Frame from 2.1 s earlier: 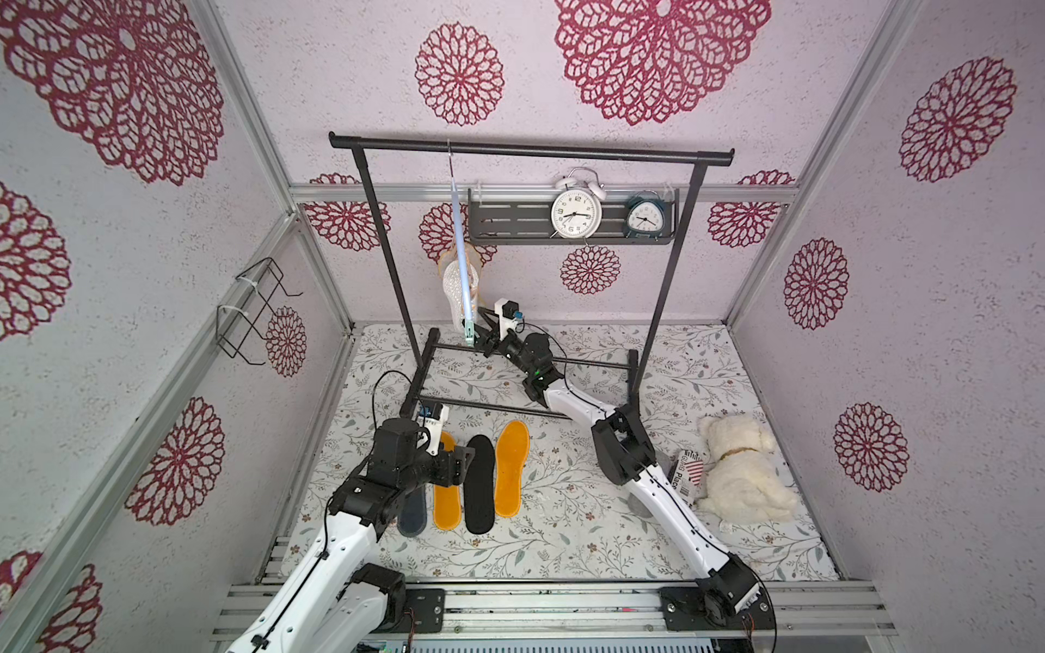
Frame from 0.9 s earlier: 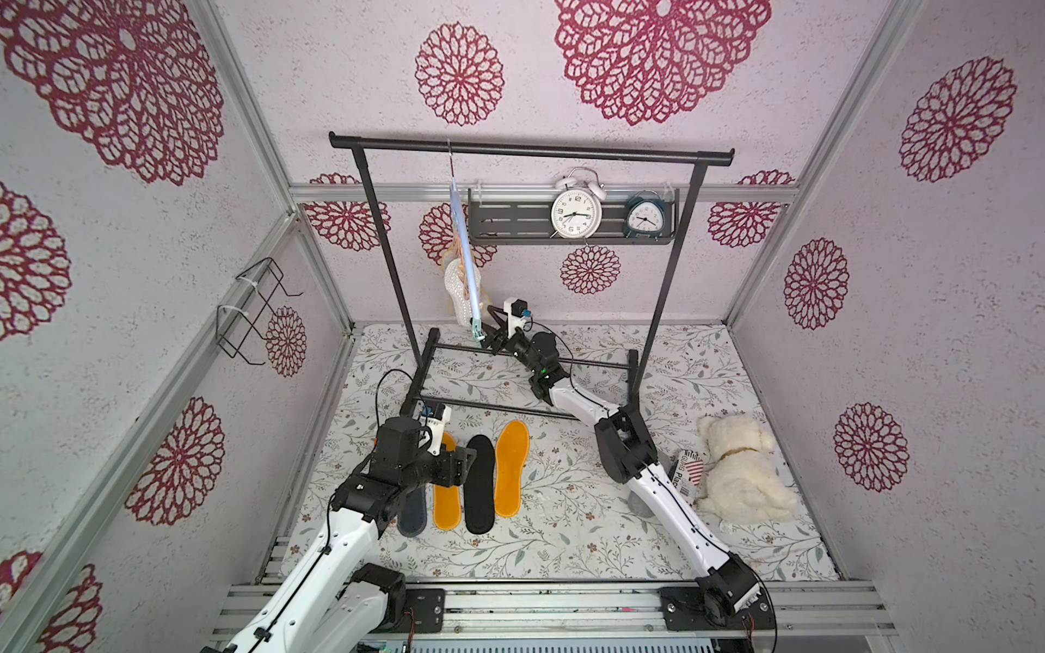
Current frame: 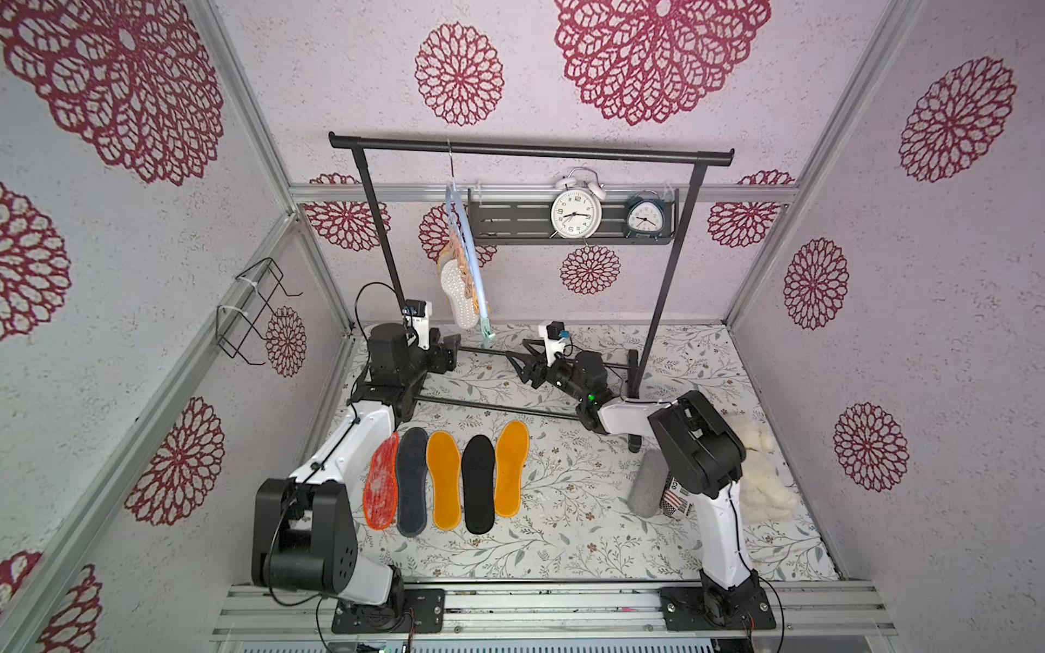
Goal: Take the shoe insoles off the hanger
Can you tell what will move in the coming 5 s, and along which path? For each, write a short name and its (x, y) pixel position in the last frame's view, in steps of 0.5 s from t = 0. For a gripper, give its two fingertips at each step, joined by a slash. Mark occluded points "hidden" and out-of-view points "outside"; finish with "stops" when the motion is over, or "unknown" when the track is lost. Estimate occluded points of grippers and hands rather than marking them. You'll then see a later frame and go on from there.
white and pale blue insole: (459, 292) (460, 291) (462, 289) (467, 297) (484, 307) (501, 316) (508, 323) (508, 325) (509, 328) (514, 347) (525, 392)
cream and orange insole: (457, 281) (457, 278) (457, 278) (460, 281) (475, 290) (497, 296) (512, 300) (516, 302) (517, 304) (523, 302) (527, 299)
robot's left gripper: (428, 333)/(459, 337) (445, 303)/(470, 311) (456, 293)/(475, 302) (468, 286)/(474, 290) (479, 296)/(480, 296) (502, 305)/(502, 306) (507, 310)/(507, 311) (508, 309)/(508, 310) (509, 316)/(509, 316) (508, 318)/(509, 318) (504, 339)/(505, 340)
robot's right gripper: (506, 354)/(521, 343) (524, 373)/(537, 360) (530, 379)/(543, 367) (533, 379)/(545, 367) (534, 375)/(547, 363) (527, 303)/(539, 288) (513, 275)/(523, 264) (496, 266)/(507, 256) (485, 267)/(493, 260) (488, 261)/(491, 258) (491, 257)/(495, 254)

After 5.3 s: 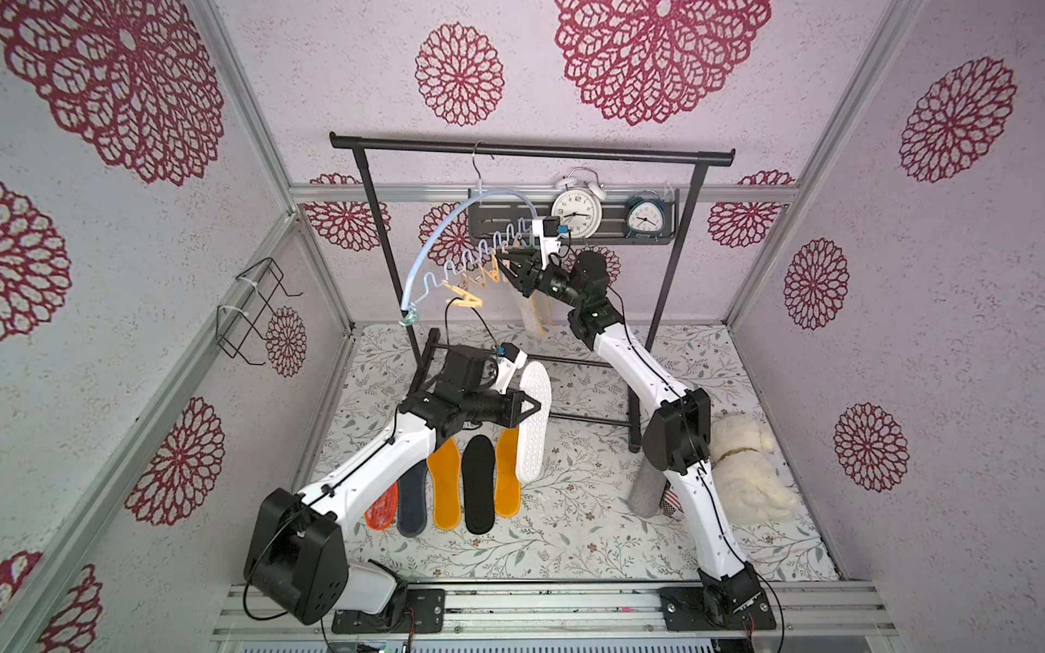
light blue clip hanger: (472, 248) (495, 252) (517, 255) (535, 258) (529, 260) stops
white and pale blue insole: (532, 421) (534, 436) (536, 450) (535, 462) (522, 462) (516, 465) (524, 473) (533, 478) (539, 480) (531, 475) (529, 473)
cream and orange insole: (531, 297) (525, 290) (520, 283) (515, 278) (509, 278) (522, 282) (534, 281) stops
beige insole: (537, 295) (527, 287) (517, 279) (509, 273) (506, 274) (522, 279) (537, 278) stops
robot's left gripper: (536, 405)/(538, 406) (547, 442)/(550, 442) (541, 443)/(543, 443) (536, 440)/(538, 440) (528, 429)/(530, 429) (518, 432)/(521, 432) (524, 444)/(526, 443) (533, 469)/(535, 469) (533, 461)/(535, 461) (524, 452)/(530, 454) (535, 467)/(556, 471)
robot's right gripper: (494, 255)/(498, 252) (503, 250)/(508, 247) (511, 245)/(515, 242) stops

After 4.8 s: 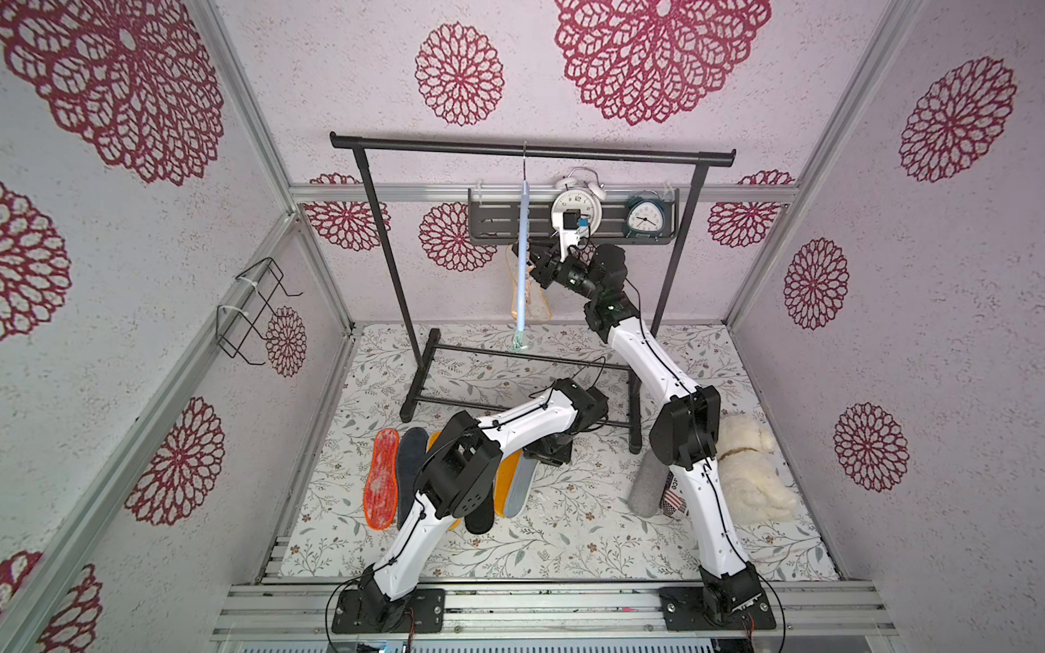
light blue clip hanger: (522, 258) (522, 258) (520, 258) (519, 258) (518, 258) (515, 256) (511, 254) (509, 252) stops
cream and orange insole: (531, 284) (532, 284) (533, 284) (534, 284) (537, 284) (540, 285) (543, 287) (547, 289) (553, 291) (558, 294) (565, 297)
beige insole: (532, 281) (536, 281) (536, 281) (537, 281) (540, 281) (545, 282) (550, 283) (556, 285) (561, 287) (566, 289) (573, 292)
robot's left gripper: (526, 457)/(542, 462) (560, 463)/(584, 465) (470, 477)/(497, 475) (381, 457)/(425, 457) (375, 452)/(421, 452) (388, 450)/(432, 452) (407, 448)/(449, 453) (439, 423)/(474, 424) (490, 312)/(512, 317) (518, 278)/(532, 287) (542, 275)/(555, 286)
robot's right gripper: (514, 246)/(519, 243) (516, 246)/(520, 242) (515, 246)/(520, 243) (515, 248)/(519, 245) (508, 276)/(525, 266) (548, 356)/(574, 339) (612, 443)/(649, 424) (625, 456)/(663, 439) (622, 461)/(658, 443) (614, 456)/(647, 437) (609, 459)/(639, 439)

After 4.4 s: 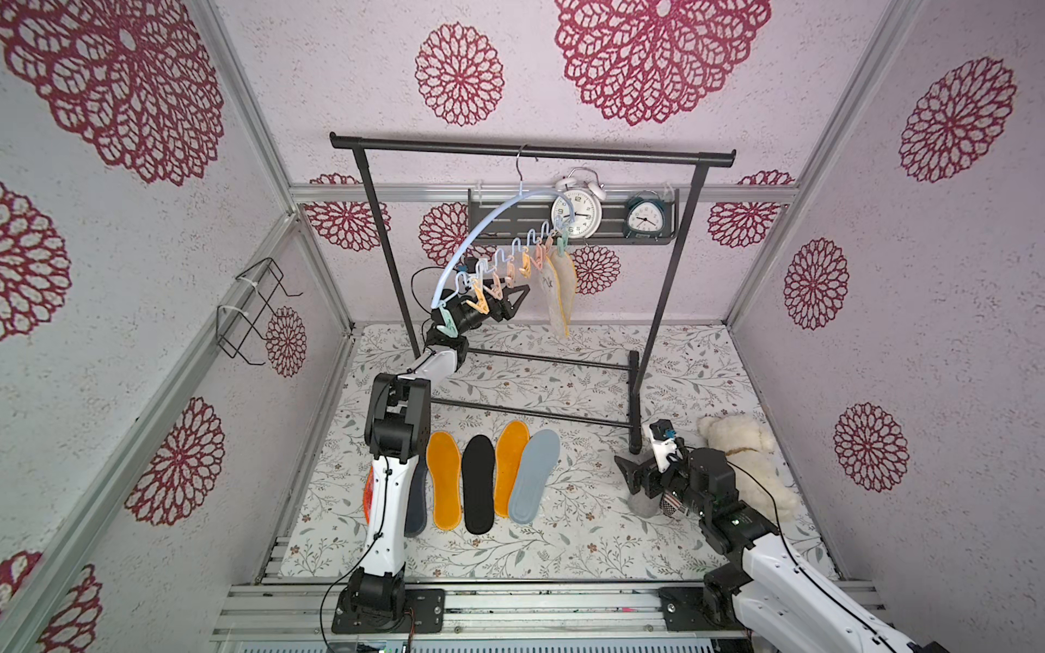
cream and orange insole: (557, 294) (564, 296) (571, 299) (577, 300) (579, 300) (579, 299) (577, 299) (571, 297) stops
beige insole: (565, 289) (572, 291) (579, 294) (585, 295) (587, 295) (587, 294) (584, 292) (579, 290) stops
robot's left gripper: (514, 279)/(529, 287) (539, 272)/(552, 284) (555, 285)/(565, 294) (571, 292)/(575, 297) (574, 296)/(574, 297) (571, 299)/(572, 300) (569, 300)/(570, 300) (562, 297)/(562, 297) (559, 296)/(560, 297) stops
robot's right gripper: (615, 460)/(648, 441) (610, 459)/(641, 439) (608, 462)/(638, 441) (607, 462)/(636, 441) (607, 460)/(635, 440) (599, 368)/(627, 350) (569, 280)/(594, 266) (557, 247)/(577, 236) (549, 239)/(560, 232) (542, 240)/(554, 232) (542, 239)/(547, 236)

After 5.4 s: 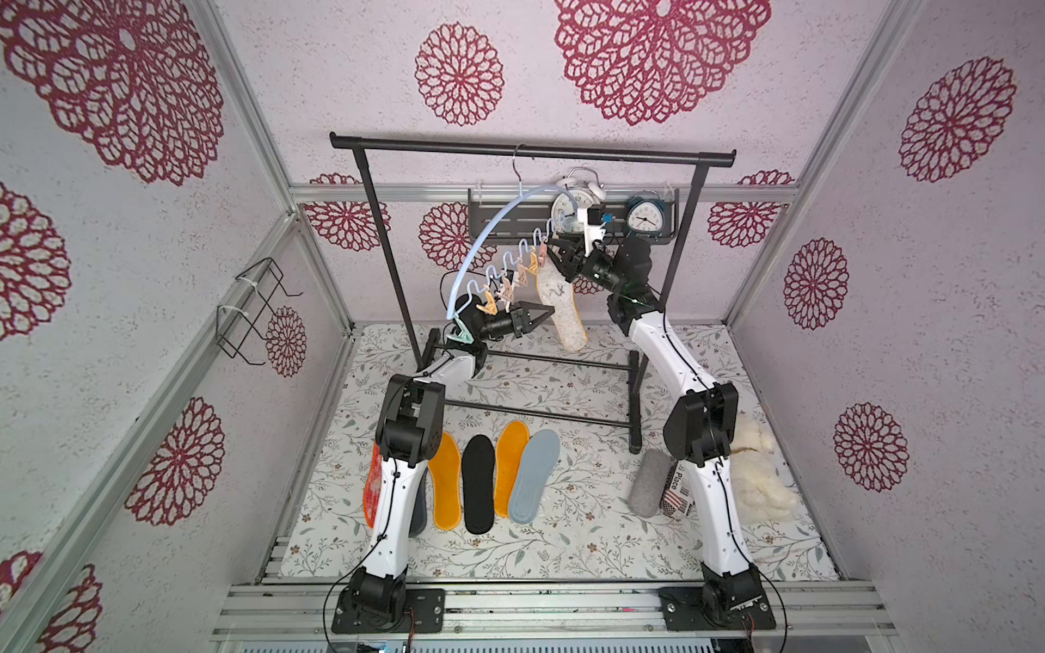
light blue clip hanger: (514, 248) (513, 247) (547, 260) (557, 257) (536, 259) (551, 261) (548, 261) (546, 261) (548, 260) (558, 262) (587, 265)
cream and orange insole: (562, 304) (550, 346) (578, 449) (565, 463) (557, 481) (553, 494) (562, 496) (564, 496) (544, 488) (560, 485) (543, 491)
beige insole: (573, 282) (575, 281) (557, 278) (548, 277) (559, 276) (561, 276) (565, 276) stops
robot's left gripper: (552, 308)/(552, 308) (546, 353)/(546, 354) (571, 452)/(573, 453) (567, 458)/(569, 459) (566, 462)/(568, 462) (556, 480)/(558, 481) (561, 472)/(563, 473) (565, 488)/(567, 489) (537, 477)/(539, 478) (555, 468)/(557, 469) (538, 484)/(540, 485)
robot's right gripper: (542, 239)/(547, 235) (544, 237)/(549, 233) (544, 240)/(549, 237) (543, 242)/(548, 239) (543, 242)/(548, 239) (546, 242)/(551, 239) (548, 241)/(553, 238) (553, 239)/(557, 236) (554, 238)/(559, 235) (558, 237)/(562, 234) (566, 233)/(570, 231)

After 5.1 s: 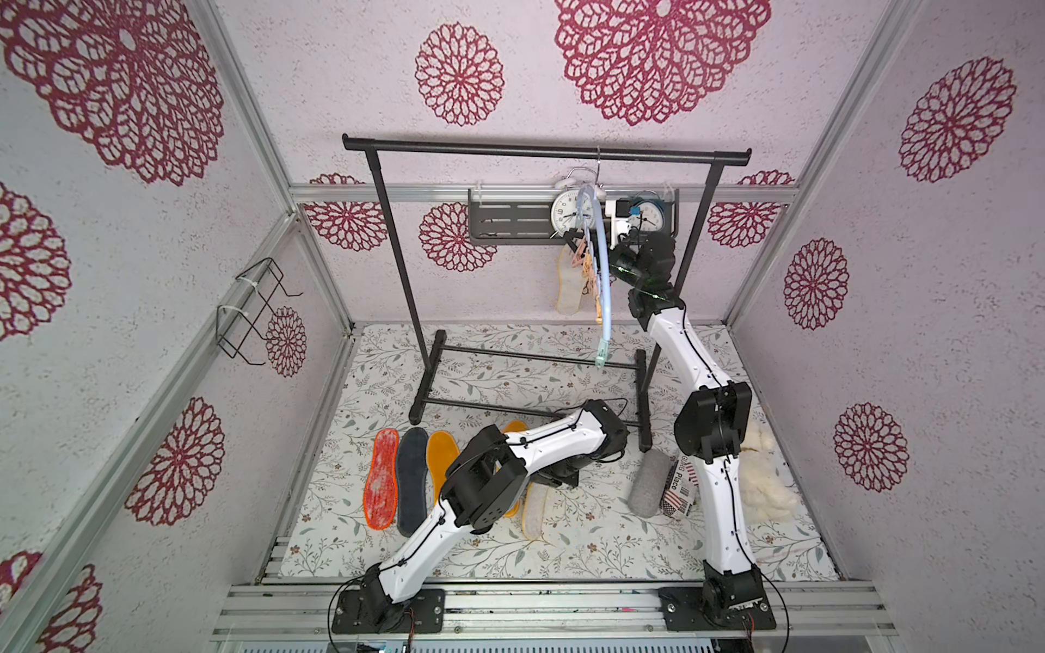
light blue clip hanger: (594, 266) (614, 264) (614, 264) (614, 264) (615, 264) (616, 263) (617, 263) (618, 263) (620, 263) (622, 263) (637, 258)
cream and orange insole: (537, 493) (544, 465) (535, 465) (526, 465) (543, 470) (560, 475) (561, 475) (569, 473) (572, 462) (578, 452) (558, 459)
robot's left gripper: (530, 479)/(532, 480) (548, 453)/(550, 454) (558, 479)/(559, 480) (523, 448)/(525, 448) (540, 453)/(544, 455) (546, 459)/(568, 463) (561, 472)/(579, 475) (565, 472)/(567, 472) (598, 452)/(599, 451) (579, 458)/(580, 457) (552, 456)/(561, 450)

